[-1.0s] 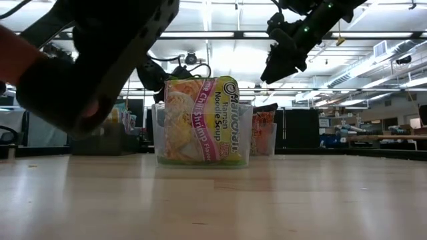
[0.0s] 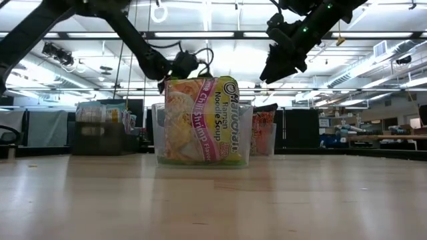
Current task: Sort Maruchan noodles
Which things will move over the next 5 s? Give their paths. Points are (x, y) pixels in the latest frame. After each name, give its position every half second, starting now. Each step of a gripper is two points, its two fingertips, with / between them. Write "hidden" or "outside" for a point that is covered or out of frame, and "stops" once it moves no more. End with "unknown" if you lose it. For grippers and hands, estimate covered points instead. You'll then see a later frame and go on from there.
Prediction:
robot's left gripper: (226, 111)/(226, 111) (220, 118)/(222, 117) (208, 53)/(207, 50) (173, 27)/(173, 27) (130, 37)/(130, 36) (116, 49)/(116, 49) (111, 56)/(110, 56) (96, 45)/(95, 44) stops
robot's right gripper: (261, 78)/(266, 82) (261, 78)/(267, 82) (254, 73)/(255, 76) (288, 40)/(288, 40) (311, 44)/(311, 44) (344, 42)/(344, 42) (338, 56)/(336, 58) (338, 53)/(336, 55) stops

